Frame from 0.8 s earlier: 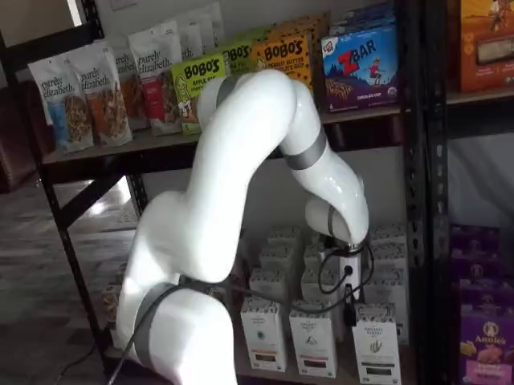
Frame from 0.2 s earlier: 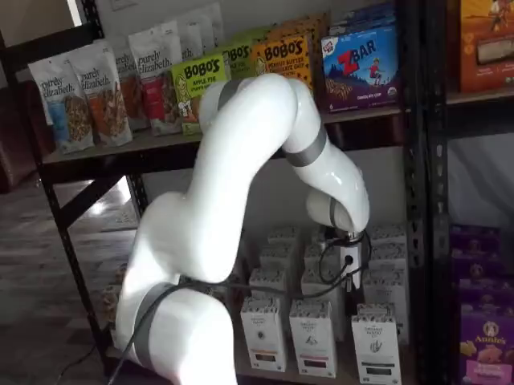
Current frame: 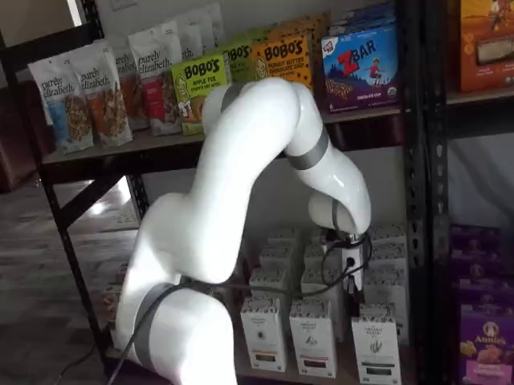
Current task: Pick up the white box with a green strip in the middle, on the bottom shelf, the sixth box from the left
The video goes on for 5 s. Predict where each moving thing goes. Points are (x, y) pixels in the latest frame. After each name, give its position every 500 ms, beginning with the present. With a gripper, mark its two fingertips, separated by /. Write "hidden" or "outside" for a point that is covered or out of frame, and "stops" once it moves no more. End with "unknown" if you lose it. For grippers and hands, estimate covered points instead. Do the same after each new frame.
white box with green strip: (376, 345) (376, 345) (376, 345) (376, 345) (376, 345) (376, 345) (376, 345) (375, 344) (370, 345) (361, 346) (348, 344)
gripper: (354, 312)/(356, 287) (359, 319)/(360, 293) (363, 324)/(364, 298) (366, 329)/(367, 304) (368, 335)/(369, 310) (369, 335)/(369, 311) (369, 334)/(369, 315) (368, 331)/(369, 317) (363, 332)/(364, 317) (354, 332)/(355, 316) (338, 330)/(340, 314)

